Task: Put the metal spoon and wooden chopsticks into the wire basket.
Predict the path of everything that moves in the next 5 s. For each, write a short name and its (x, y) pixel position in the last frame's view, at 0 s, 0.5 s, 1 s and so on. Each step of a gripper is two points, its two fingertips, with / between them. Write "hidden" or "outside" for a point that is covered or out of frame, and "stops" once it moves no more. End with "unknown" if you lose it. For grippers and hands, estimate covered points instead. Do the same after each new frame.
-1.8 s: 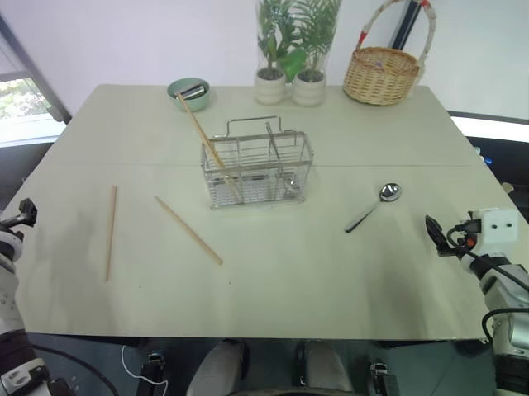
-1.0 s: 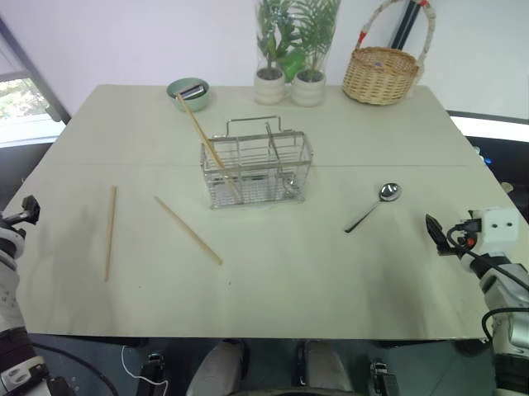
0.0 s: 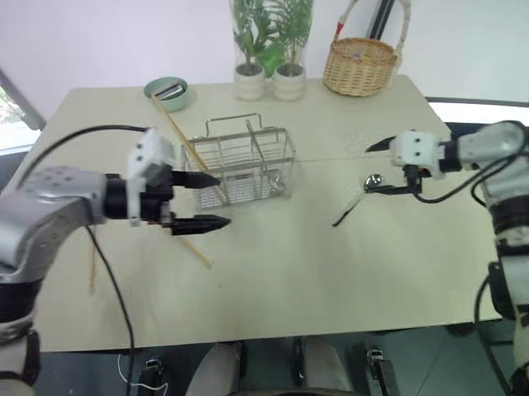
metal spoon: (359, 200) (356, 199) (354, 198) (351, 199) (352, 200) (322, 103) (272, 97) (265, 144) (265, 156) (271, 156) (273, 156)
wooden chopstick: (93, 243) (92, 244) (91, 244) (88, 246) (86, 247) (87, 246) (89, 242) (91, 241) (92, 241) (97, 237) (99, 233)
left gripper: (231, 221)/(222, 181) (243, 222)/(233, 184) (256, 223)/(244, 186) (262, 220)/(251, 184) (263, 207)/(251, 170) (221, 161)/(200, 127) (206, 146)/(181, 112) (194, 143)/(166, 109) (115, 145)/(64, 135) (104, 177)/(55, 174) (112, 200)/(73, 198)
right gripper: (366, 190)/(365, 151) (365, 198)/(357, 165) (363, 206)/(349, 180) (357, 204)/(347, 192) (355, 203)/(349, 197) (321, 105)/(322, 99) (267, 95)/(271, 90) (259, 113)/(275, 101) (312, 169)/(318, 141) (321, 211)/(323, 178) (318, 230)/(320, 198)

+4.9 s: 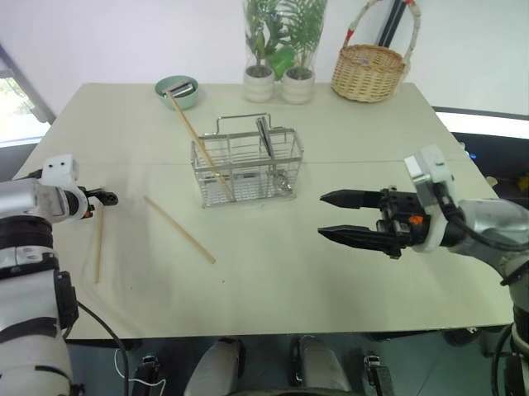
wooden chopstick: (100, 234) (95, 227) (108, 160) (159, 49) (211, 107) (228, 145) (232, 145) stops
wooden chopstick: (179, 229) (179, 229) (179, 229) (179, 229) (179, 229) (180, 229) (183, 229) (183, 230) (178, 234) (173, 214) (157, 103)
left gripper: (114, 200)/(71, 199) (103, 196)/(82, 196) (96, 194)/(88, 194) outside (212, 34)/(191, 32) (223, 58)/(183, 54) (174, 123)/(133, 128) (146, 171)/(112, 180) (151, 193)/(135, 197) (155, 204)/(149, 206) outside
right gripper: (317, 230)/(319, 198) (322, 230)/(324, 199) (325, 229)/(329, 199) (326, 225)/(332, 196) (327, 219)/(334, 192) (331, 210)/(339, 185) (321, 211)/(329, 186) (315, 214)/(323, 189) (316, 220)/(324, 194) stops

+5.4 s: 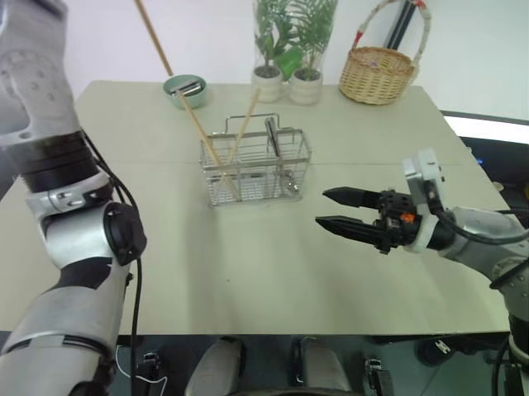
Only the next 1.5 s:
metal spoon: (280, 156) (274, 156) (272, 156) (269, 155)
wooden chopstick: (236, 144) (229, 145) stops
wooden chopstick: (144, 15) (187, 69) (210, 119) (222, 148)
right gripper: (315, 219)/(322, 193) (318, 218)/(326, 193) (322, 213)/(331, 189) (334, 203)/(345, 178)

